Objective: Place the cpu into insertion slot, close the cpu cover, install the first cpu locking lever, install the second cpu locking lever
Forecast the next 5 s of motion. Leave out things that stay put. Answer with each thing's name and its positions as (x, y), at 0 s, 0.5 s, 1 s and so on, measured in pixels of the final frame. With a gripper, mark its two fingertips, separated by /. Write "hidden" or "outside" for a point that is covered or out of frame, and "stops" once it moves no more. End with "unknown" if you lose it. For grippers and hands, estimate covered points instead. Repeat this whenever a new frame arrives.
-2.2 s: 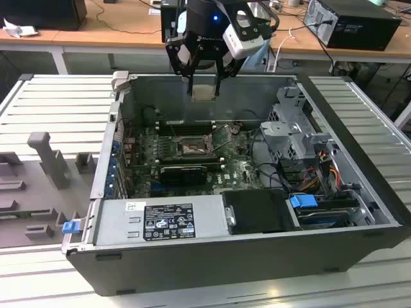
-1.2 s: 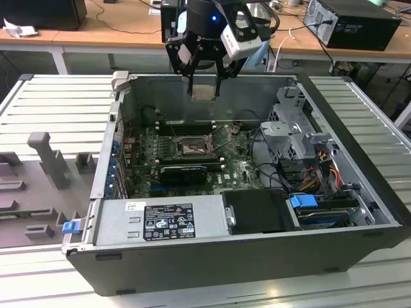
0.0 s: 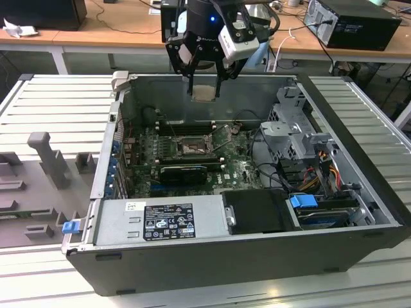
gripper: (215, 95)/(193, 93) (216, 96)/(193, 93) (216, 96)/(193, 93) (216, 96)/(194, 93) (216, 97)/(194, 93) (217, 98)/(195, 93) (217, 99)/(196, 93) (218, 100)/(198, 93) (218, 101)/(199, 93) stops

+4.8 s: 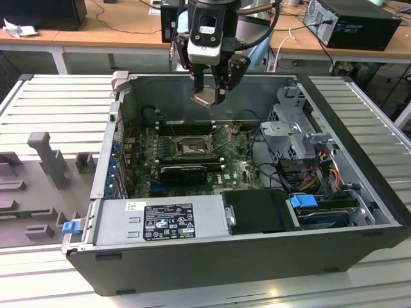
square silver CPU: (206, 97) (206, 98) (206, 99) (206, 100) (206, 101) (206, 102) (206, 103) stops
gripper: (218, 103)/(200, 93) (218, 104)/(200, 95) (218, 105)/(200, 95) (217, 107)/(201, 96) (216, 108)/(201, 97) (216, 109)/(202, 97) (216, 110)/(203, 98) (215, 111)/(204, 99) stops

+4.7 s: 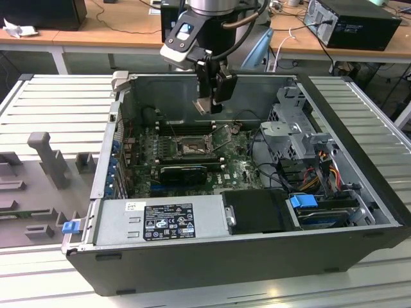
square silver CPU: (207, 105) (207, 106) (207, 107) (207, 108) (207, 110) (207, 112) (207, 112) (207, 112) stops
gripper: (215, 113)/(206, 100) (215, 114)/(206, 101) (214, 114)/(206, 101) (214, 116)/(207, 102) (214, 118)/(206, 105) (214, 120)/(206, 106) (213, 120)/(207, 107) (213, 121)/(207, 107) (213, 121)/(208, 108) stops

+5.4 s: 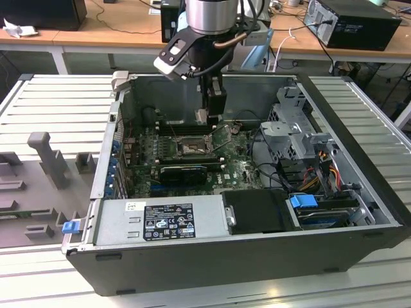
square silver CPU: (206, 116) (206, 118) (206, 119) (205, 120) (205, 122) (205, 123) (205, 124) (205, 125) stops
gripper: (212, 125)/(208, 111) (212, 126)/(208, 112) (211, 128)/(208, 114) (211, 129)/(208, 115) (211, 131)/(207, 117) (211, 132)/(207, 118) (210, 132)/(207, 118) (210, 133)/(207, 119) (210, 134)/(207, 120) (210, 135)/(207, 121) (210, 138)/(207, 124)

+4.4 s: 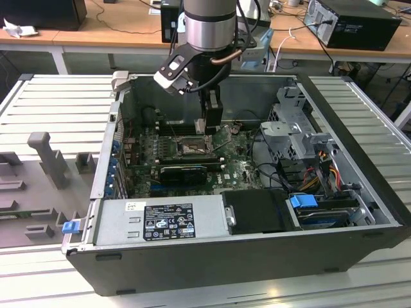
square silver CPU: (205, 126) (204, 127) (202, 129) (201, 130) (200, 131) (199, 132) (199, 134) (198, 135) (197, 137) stops
gripper: (210, 135)/(207, 121) (210, 137)/(207, 123) (209, 138)/(206, 124) (205, 139)/(202, 125) (204, 139)/(201, 125) (203, 139)/(200, 125) (203, 140)/(200, 127) (202, 142)/(200, 128) (201, 145)/(199, 132) (200, 148)/(198, 134) (199, 148)/(197, 134)

